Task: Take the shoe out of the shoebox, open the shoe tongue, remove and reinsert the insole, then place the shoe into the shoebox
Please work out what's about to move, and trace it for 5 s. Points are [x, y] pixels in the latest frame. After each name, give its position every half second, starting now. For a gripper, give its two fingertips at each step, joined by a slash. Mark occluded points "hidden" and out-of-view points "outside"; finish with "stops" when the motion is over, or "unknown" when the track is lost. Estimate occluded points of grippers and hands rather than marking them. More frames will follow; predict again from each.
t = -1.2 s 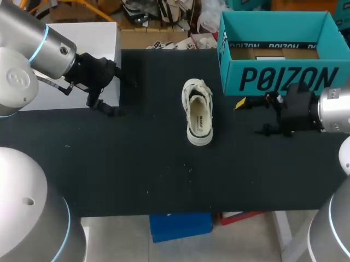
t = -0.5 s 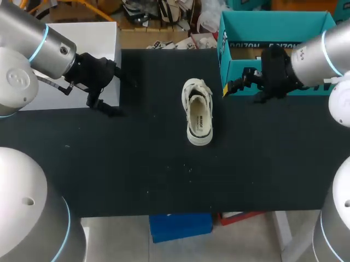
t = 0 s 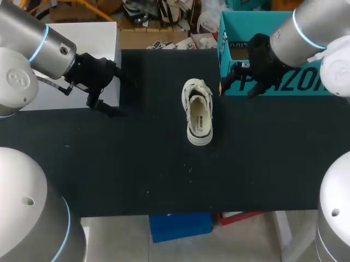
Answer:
black and white canvas shoe: [197, 111] [197, 111] [197, 111] [197, 111] [197, 111] [197, 111] [194, 110] [199, 91] [217, 79] [234, 67] [249, 54]
robot's right gripper: [221, 92]/[246, 95] [215, 93]/[235, 94] [210, 98]/[218, 98] [205, 100]/[213, 100] [207, 102]/[214, 102] [204, 110]/[211, 109] [203, 107]/[204, 107] [209, 87]/[209, 87] [233, 66]/[233, 66] [235, 62]/[235, 62] [248, 47]/[248, 46]

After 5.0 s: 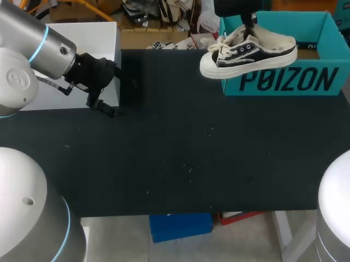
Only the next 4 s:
black and white canvas shoe: [249, 54] [265, 39] [273, 37] [278, 40] [279, 51] [279, 60] [278, 66] stops
robot's right gripper: [248, 47]/[248, 46] [263, 31]/[263, 31] [276, 22]/[276, 22] [278, 33]/[278, 33] [278, 47]/[278, 47] [276, 57]/[276, 57] [276, 66]/[275, 63] [282, 56]/[280, 45] [281, 45]/[283, 33]

